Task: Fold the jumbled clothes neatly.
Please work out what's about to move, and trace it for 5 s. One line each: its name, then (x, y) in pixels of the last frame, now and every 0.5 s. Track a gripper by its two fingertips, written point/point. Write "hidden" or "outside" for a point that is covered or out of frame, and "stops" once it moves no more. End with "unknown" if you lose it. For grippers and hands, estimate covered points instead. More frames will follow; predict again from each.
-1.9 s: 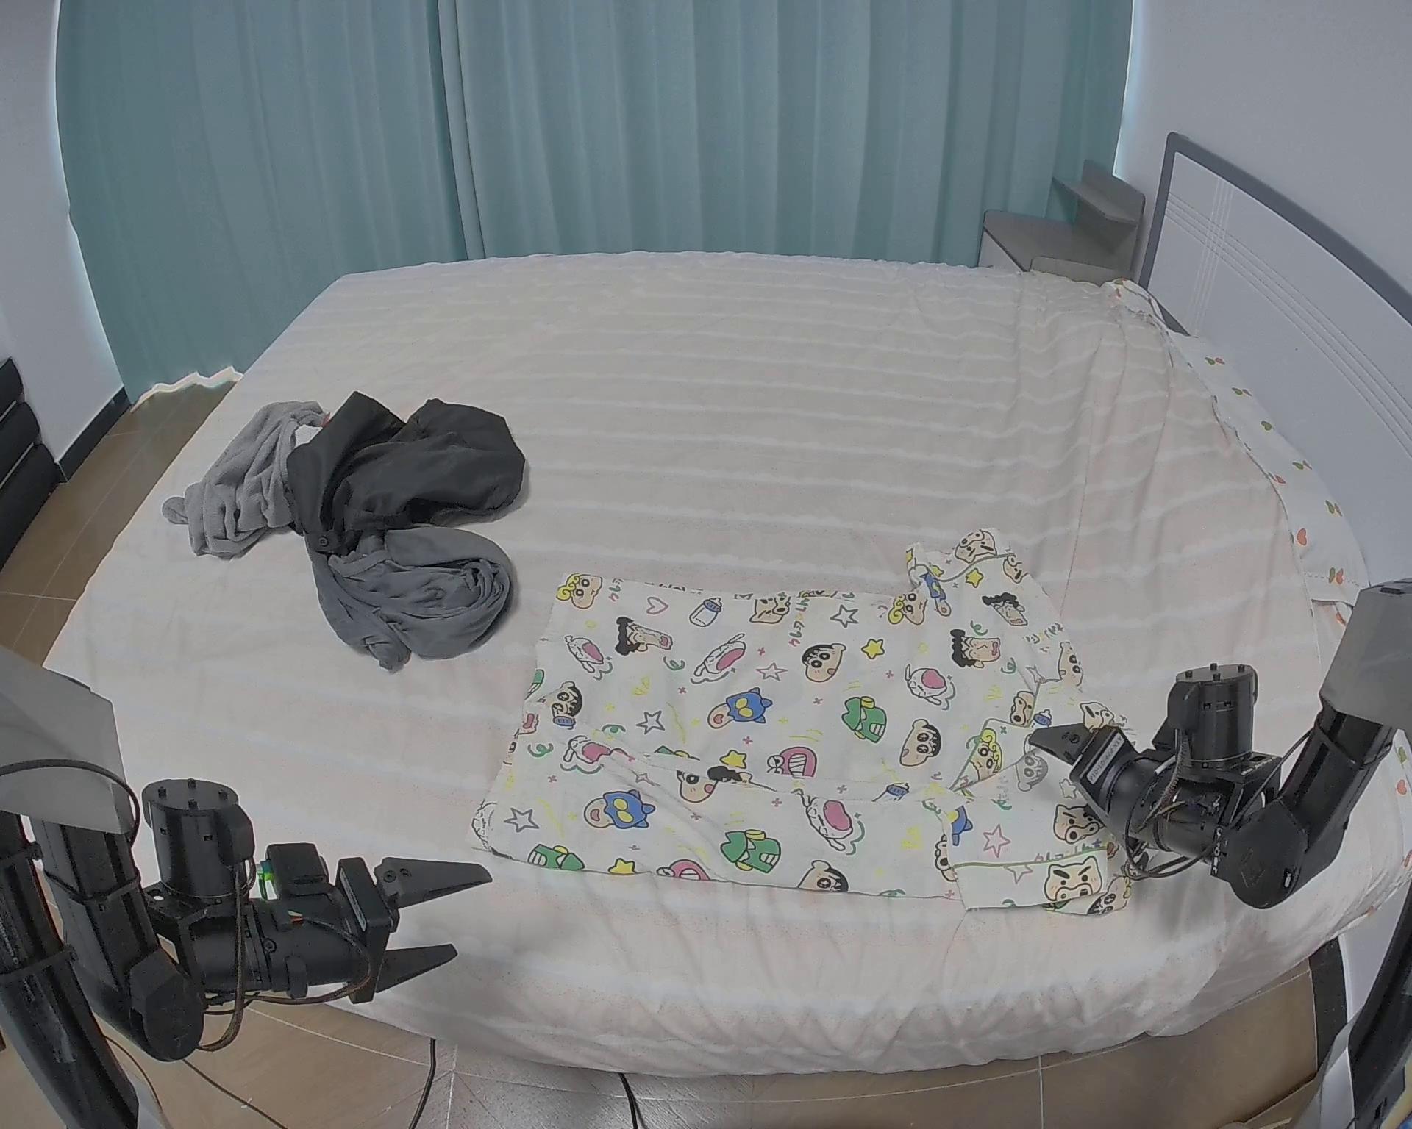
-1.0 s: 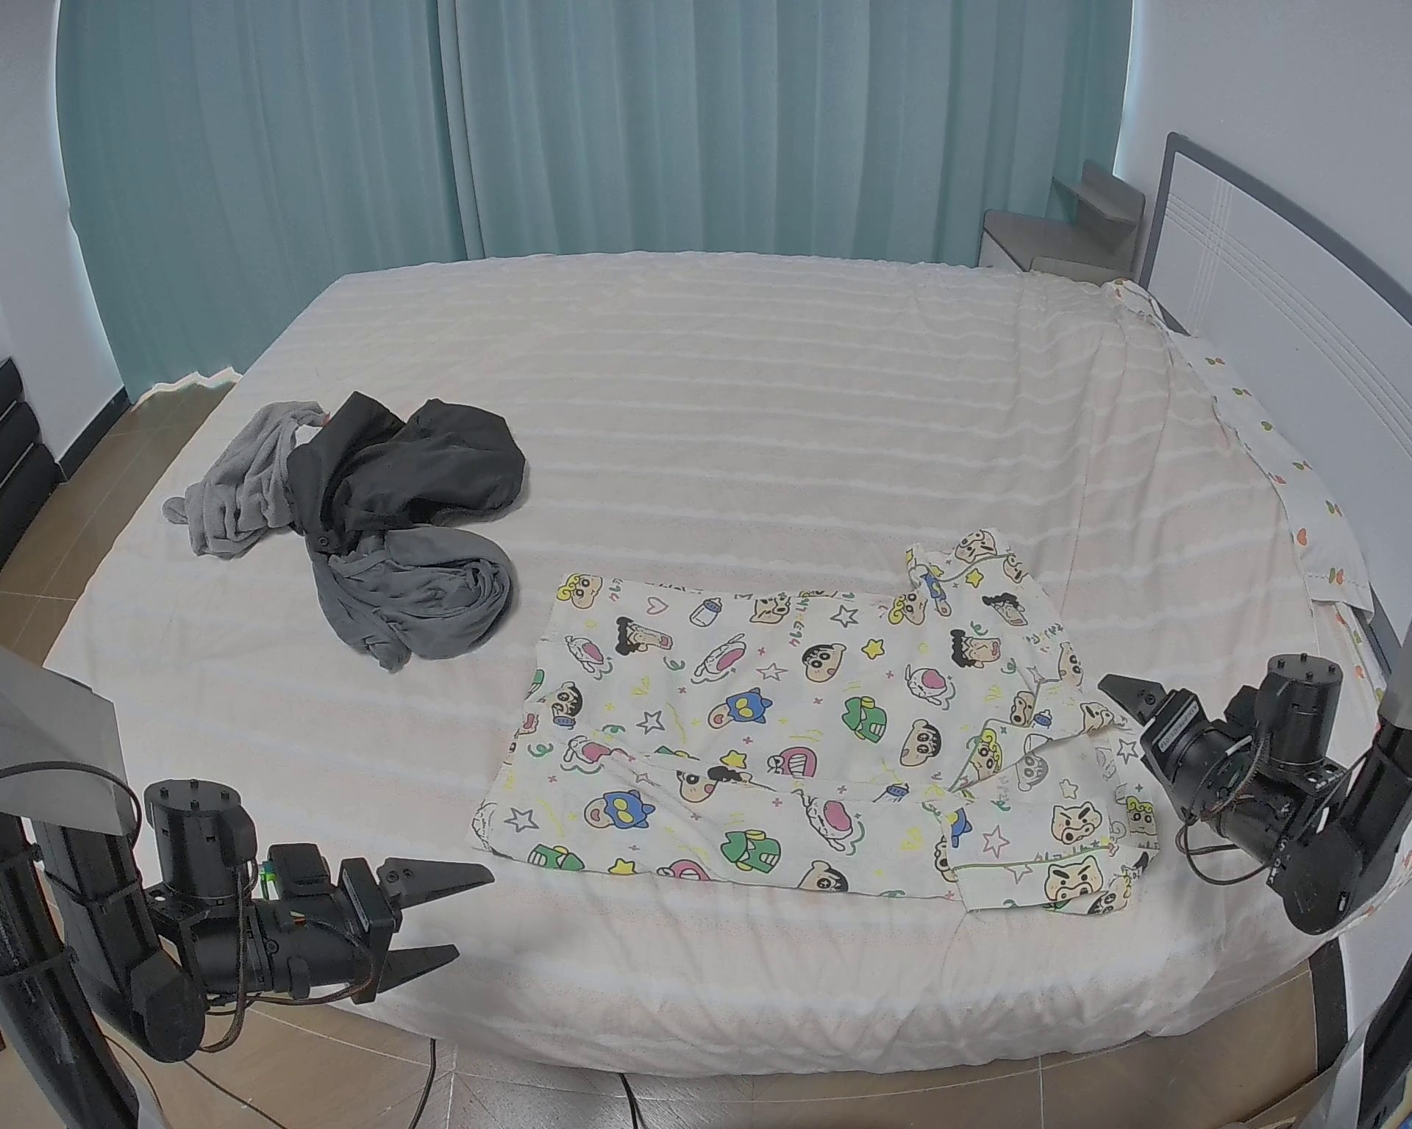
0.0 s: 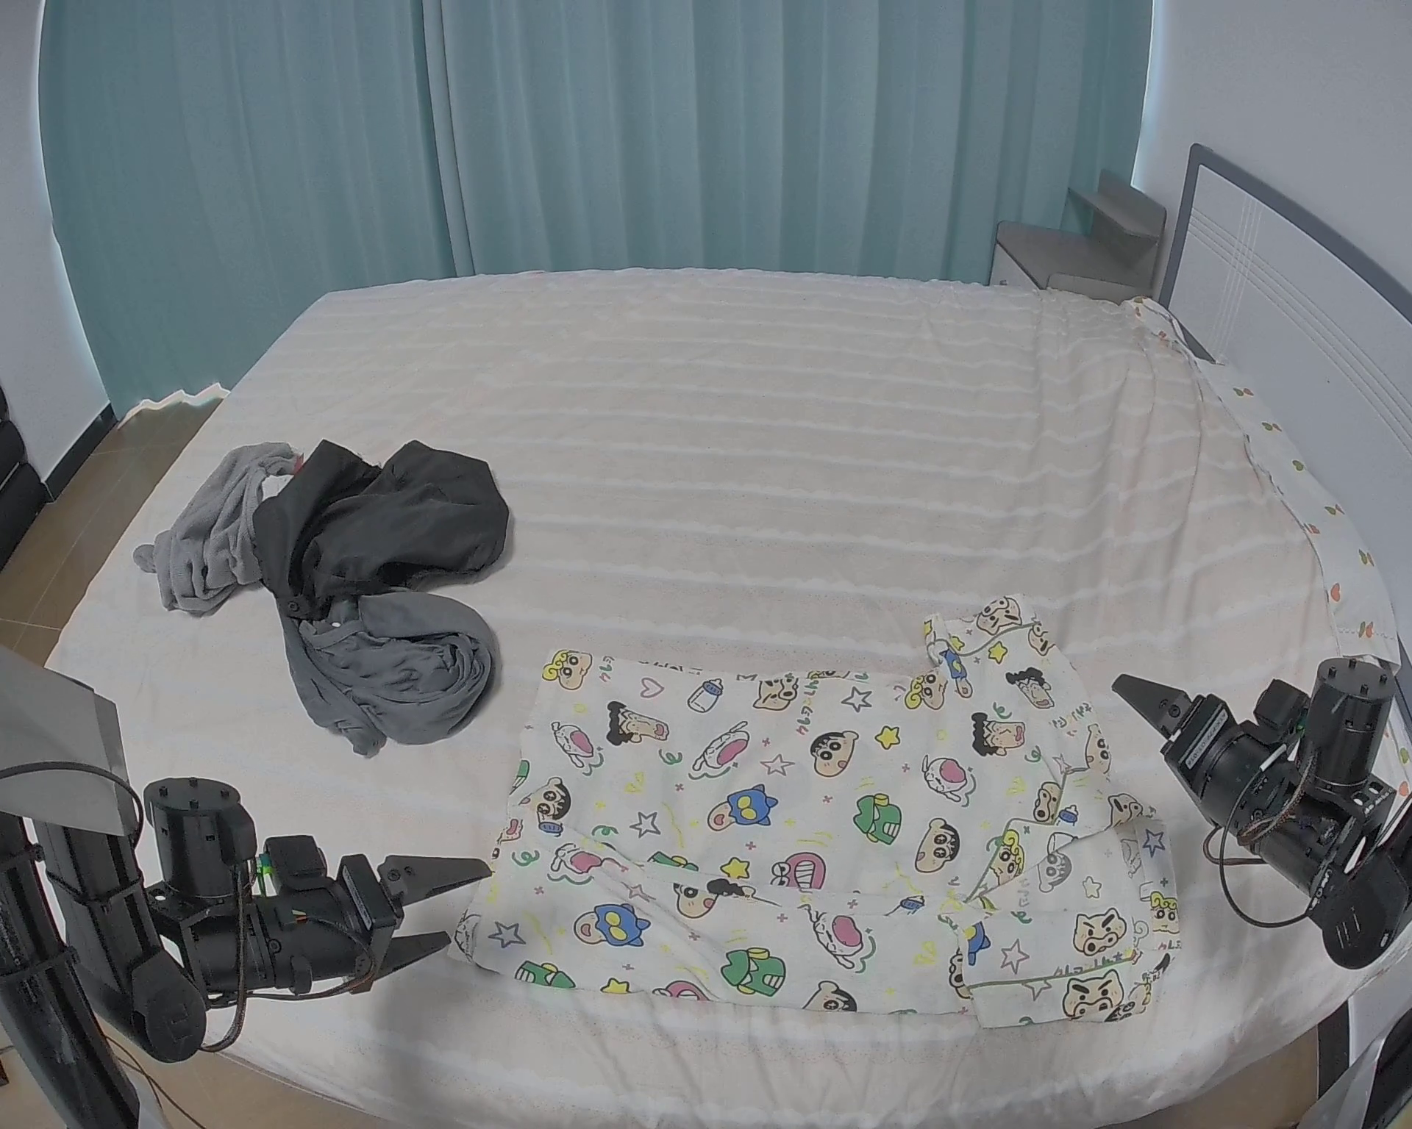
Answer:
robot's left gripper: (445, 936)/(479, 869) (425, 790)/(487, 747) (464, 694)/(541, 660) (518, 688)/(597, 668) (566, 684)/(594, 673) (553, 673)/(557, 672) (535, 644)/(539, 642) (531, 634)/(535, 632) (531, 632)/(535, 631) (530, 631)/(534, 630) (523, 625)/(527, 623)
robot's right gripper: (1121, 673)/(1167, 737) (1119, 679)/(1167, 739) (1115, 686)/(1164, 743) (1095, 708)/(1149, 761) (1091, 716)/(1145, 769) (1076, 648)/(1140, 697) (1028, 603)/(1099, 628) (1021, 659)/(1085, 675) (1015, 671)/(1065, 683) (1044, 674)/(1048, 675) (1065, 650)/(1068, 651)

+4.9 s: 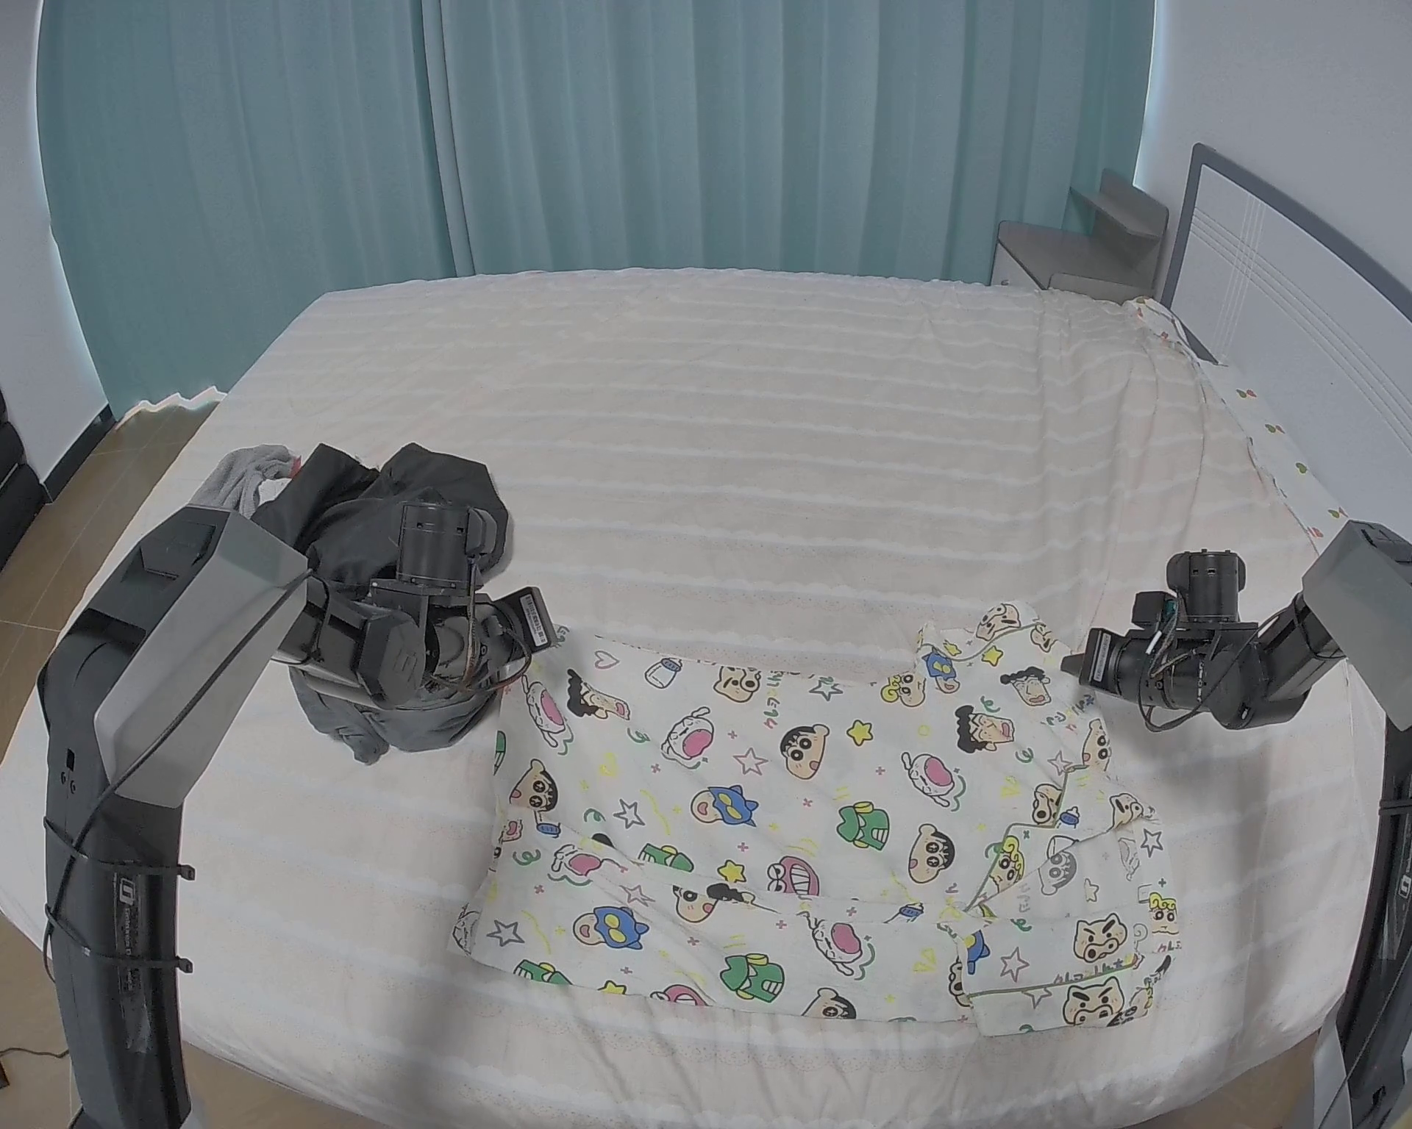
white cartoon-print shirt: (812, 829) (811, 828) (810, 826) (810, 831) (810, 831) (810, 830) (806, 827) (804, 827) (804, 837) (803, 861) (811, 889)
robot's left gripper: (524, 627)/(528, 626) (522, 627)/(526, 625) (518, 619)/(522, 617) (516, 623)/(520, 621) (519, 623)/(524, 621) (520, 622)/(525, 620) (515, 612)/(519, 610) (513, 615)/(517, 613) (519, 631)/(523, 629) (507, 669)/(511, 668) (504, 730)/(508, 729)
robot's right gripper: (1063, 654)/(1066, 655) (1062, 658)/(1065, 659) (1064, 630)/(1067, 631) (1022, 645)/(1086, 670) (974, 660)/(1039, 682) (1022, 661)/(1024, 662) (1043, 648)/(1045, 650) (1053, 659)/(1054, 660) (1066, 680)/(1068, 681) (1088, 752)/(1090, 753) (1089, 841)/(1090, 841)

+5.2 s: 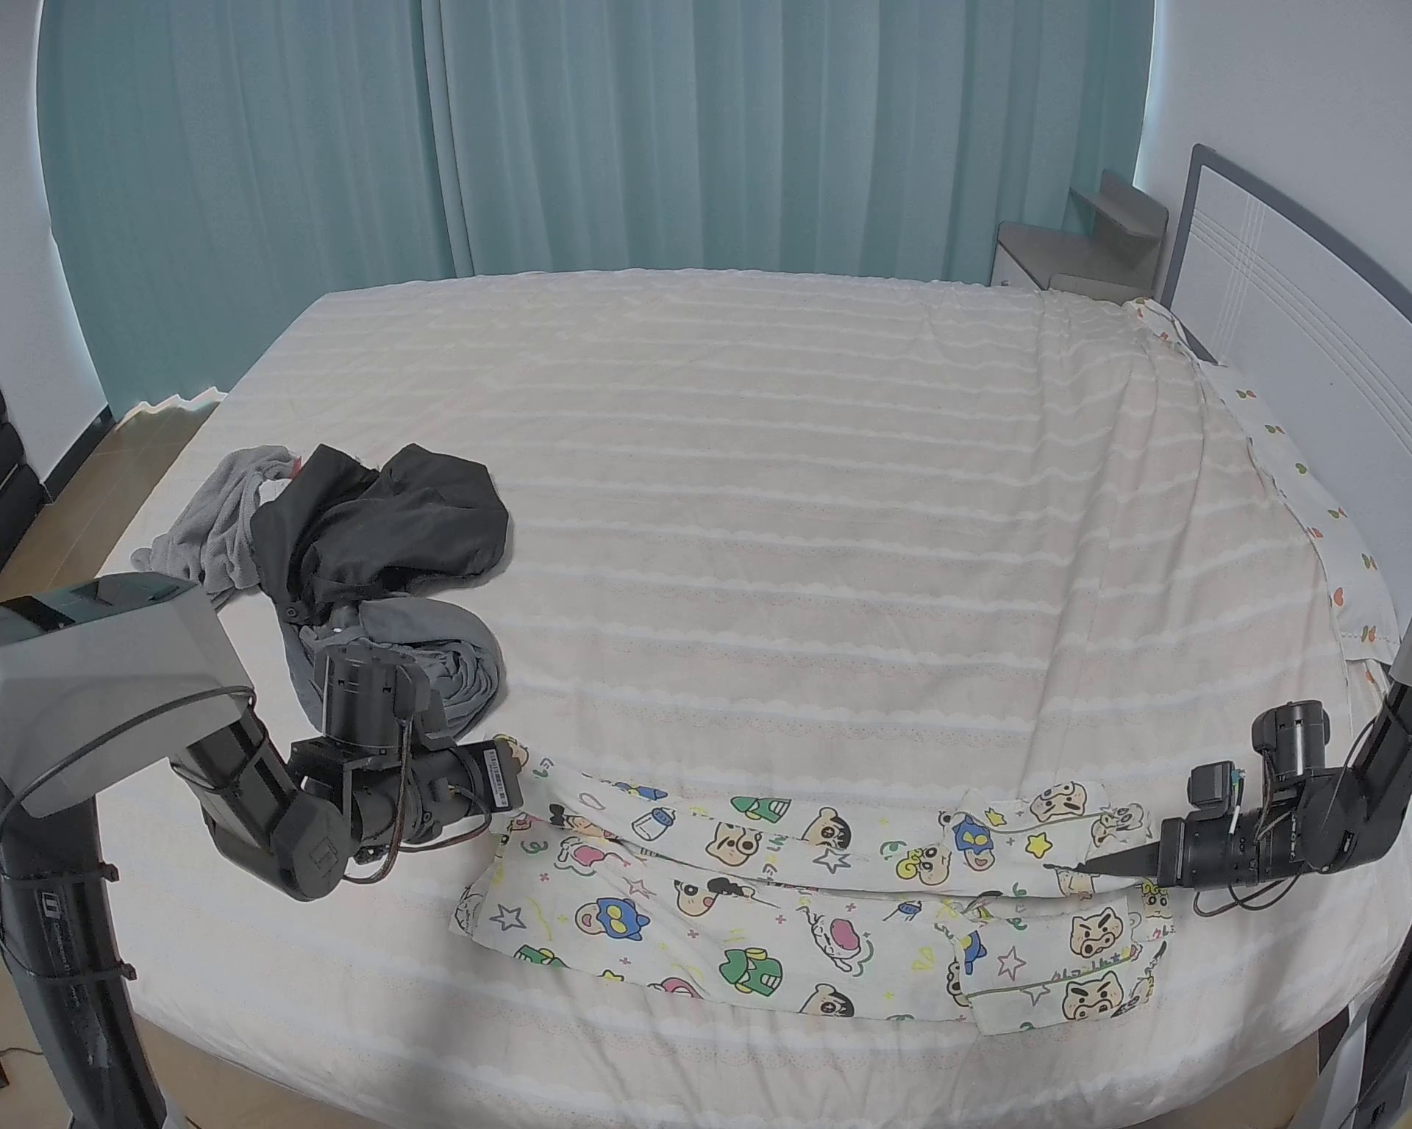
robot's left gripper: (508, 759)/(512, 758) (507, 809)/(512, 808) (460, 832)/(546, 812) (411, 817)/(472, 765) (440, 809)/(493, 733) (475, 801)/(546, 742) (539, 788)/(553, 778) (544, 744)/(548, 741) (541, 769)/(559, 758) (467, 808)/(544, 759) (478, 749)/(556, 691)
robot's right gripper: (1088, 858)/(1089, 858) (1092, 887)/(1093, 887) (1083, 894)/(1122, 900) (1143, 842)/(1182, 848) (1128, 855)/(1164, 860) (1120, 893)/(1156, 890) (1120, 904)/(1155, 898) stops

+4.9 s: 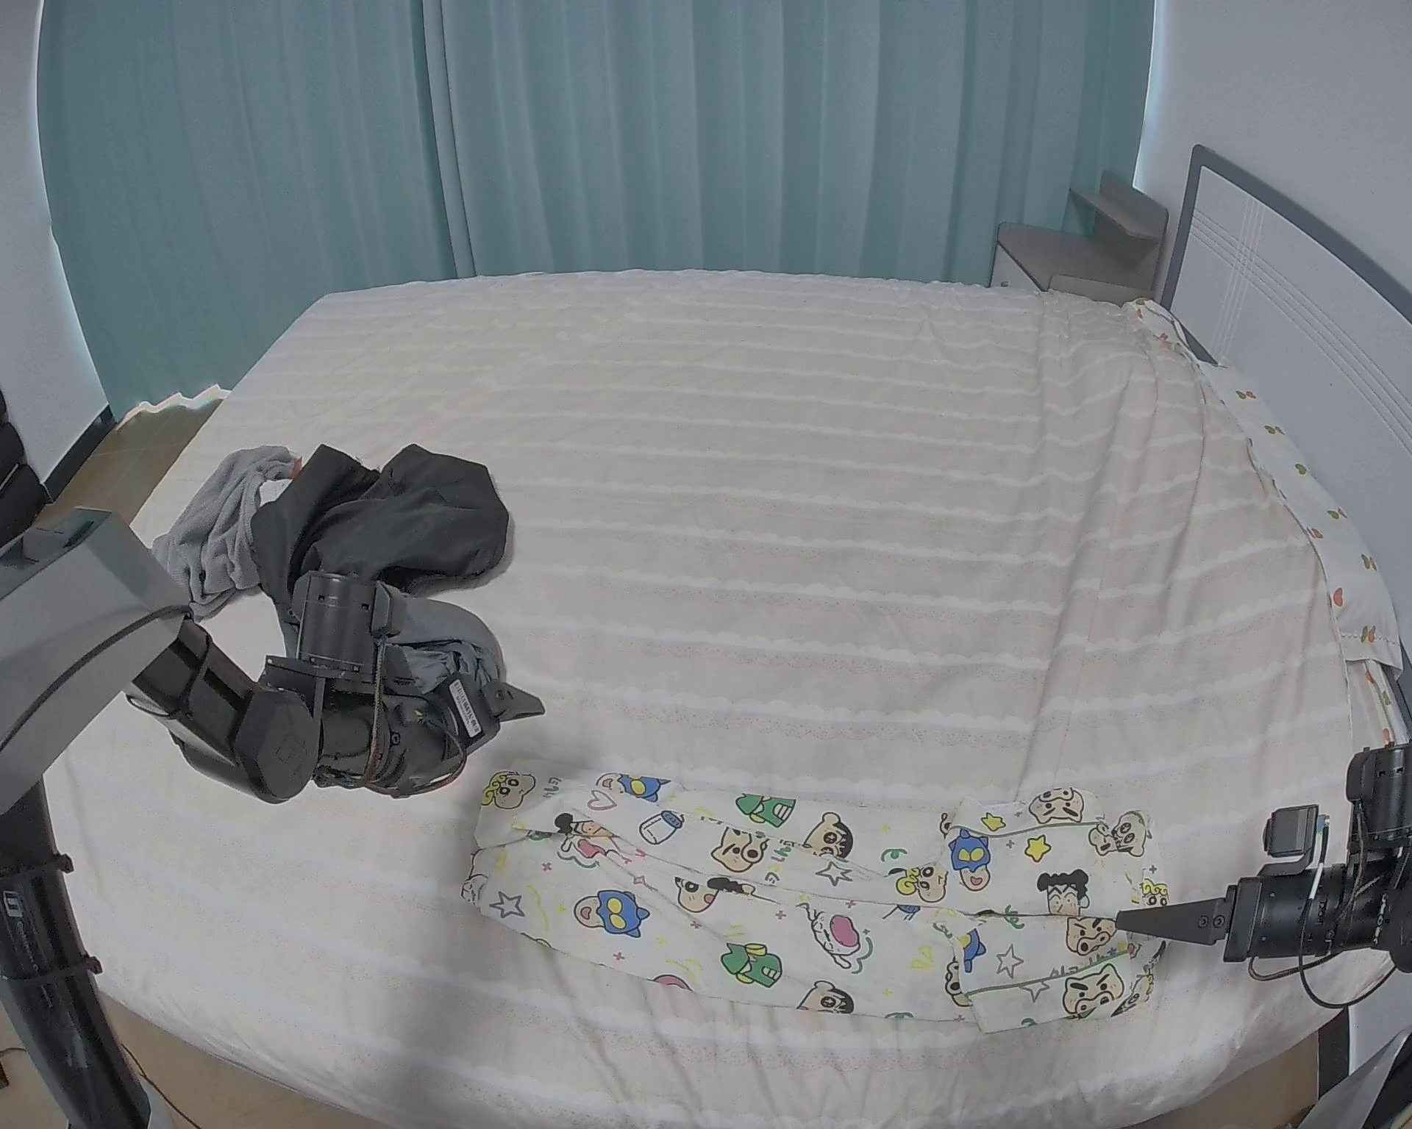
robot's left gripper: (458, 760)/(535, 705) (534, 767)/(612, 705) (509, 834)/(596, 796) (497, 813)/(583, 767) (455, 800)/(509, 715) (433, 885)/(453, 806) (439, 923)/(460, 845) stops
robot's right gripper: (1119, 912)/(1155, 905) (1119, 913)/(1155, 906) (1118, 915)/(1153, 909) (1117, 915)/(1153, 910) (1121, 814)/(1169, 830) (1027, 770)/(1096, 797) (1031, 761)/(1102, 787) (1038, 793)/(1090, 810) (1069, 802)/(1072, 803) (1087, 818)/(1091, 819) (1084, 823)/(1091, 824)

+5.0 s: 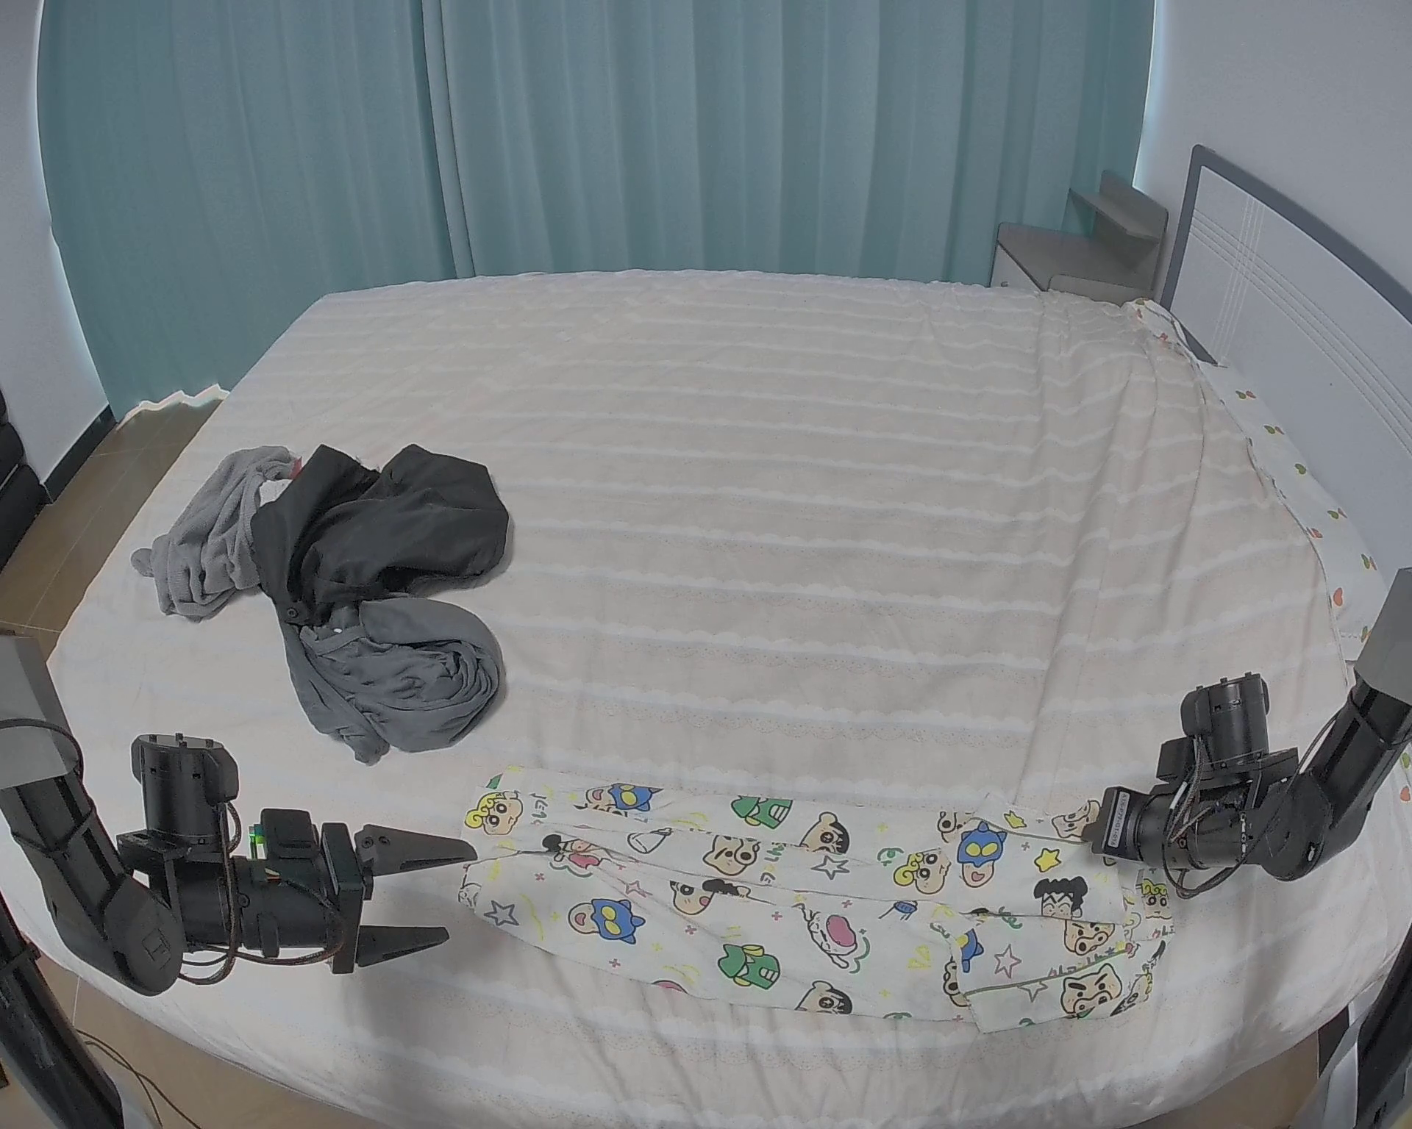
white cartoon-print shirt: (814, 902) (814, 902) (814, 902) (814, 902) (814, 902) (814, 902) (814, 902) (814, 902) (811, 904) (791, 901) (728, 895)
robot's left gripper: (442, 927)/(465, 850) (442, 929)/(466, 854) (442, 929)/(466, 854) (442, 929)/(466, 854) (433, 902)/(467, 829) (436, 830)/(523, 792) (472, 833)/(566, 820) (487, 844)/(579, 834) (532, 848)/(539, 847) (500, 828)/(507, 827) (424, 814)/(429, 812)
robot's right gripper: (1084, 823)/(1091, 824) (1058, 775)/(1136, 798) (1003, 816)/(1084, 834) (1013, 863)/(1094, 878) (1058, 810)/(1136, 832) (1158, 762)/(1226, 792) (1190, 754)/(1255, 782) (1190, 758)/(1254, 784) stops

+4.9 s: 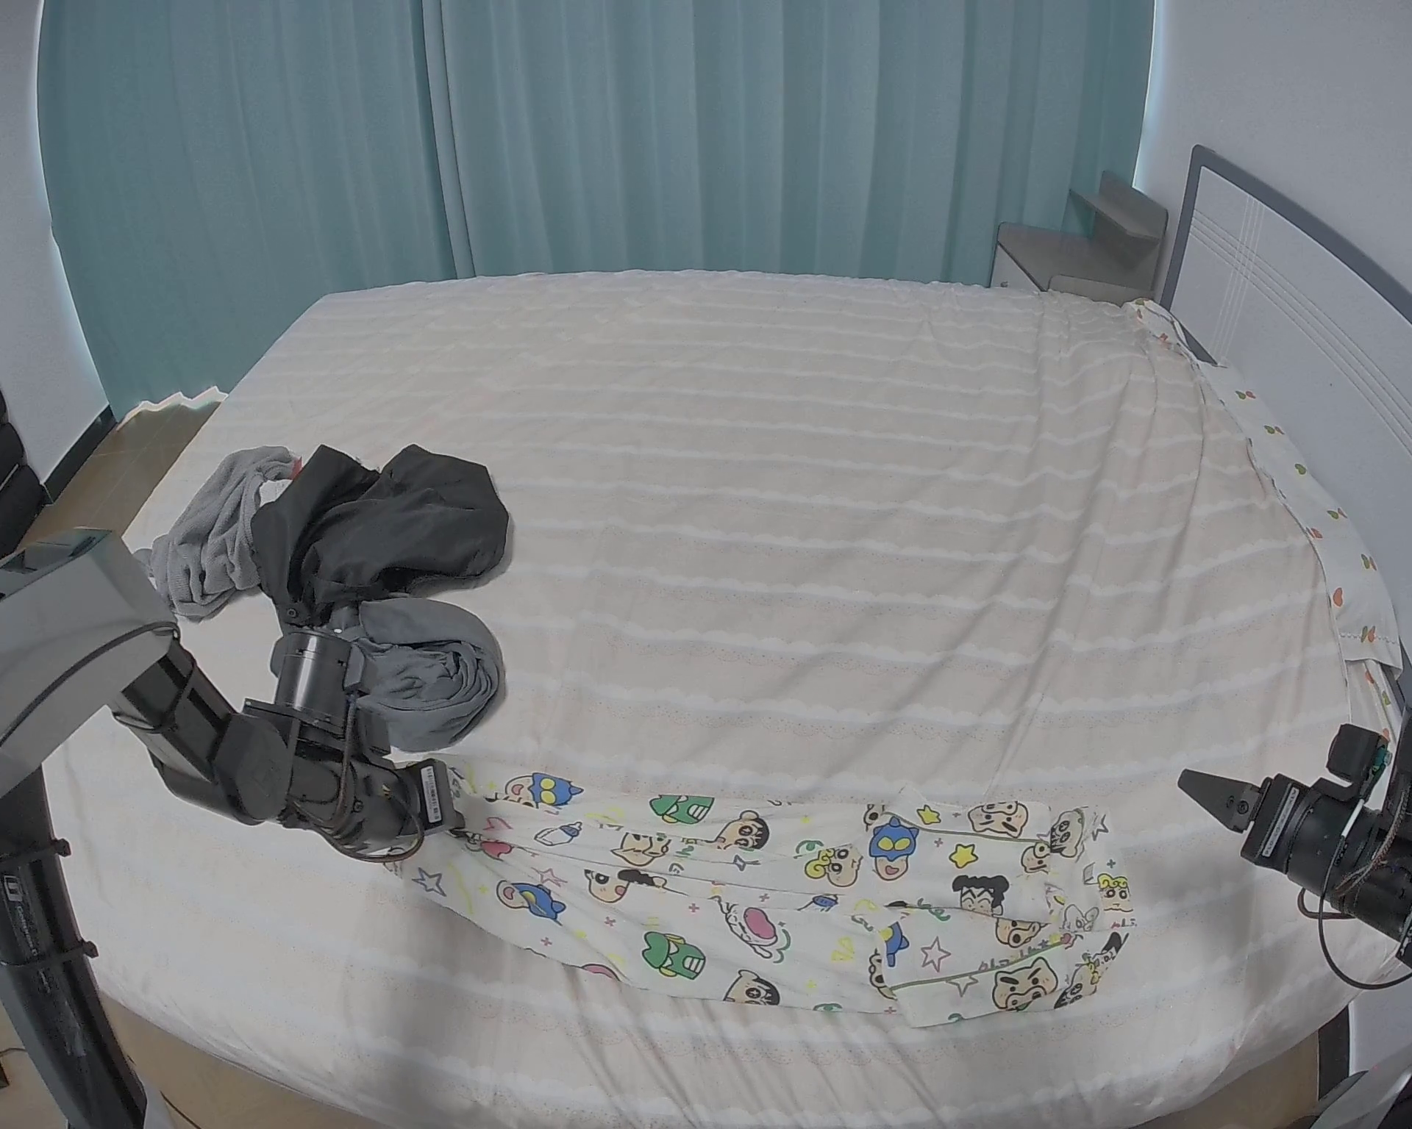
white cartoon-print shirt: (750, 897) (642, 886) (589, 871) (668, 872) (741, 873) (772, 877) (782, 881) (788, 888) (790, 891) (792, 893) (833, 893)
robot's left gripper: (446, 819)/(452, 817) (325, 794)/(329, 790) (282, 757)/(285, 753) (481, 736)/(488, 733) (764, 744)/(773, 742) (858, 768)/(867, 765) (859, 759)/(891, 748) (814, 756)/(932, 714) (605, 839)/(707, 793) (410, 864)/(462, 795) (389, 873)/(431, 802)
robot's right gripper: (1187, 766)/(1251, 792) (1184, 769)/(1249, 795) (1184, 770)/(1249, 795) (1184, 770)/(1249, 795) (1184, 770)/(1248, 795) (1183, 771)/(1248, 796) (1183, 772)/(1248, 797) (1180, 779)/(1245, 803) (1133, 809)/(1203, 822) (974, 808)/(1077, 805) (883, 844)/(1000, 822)

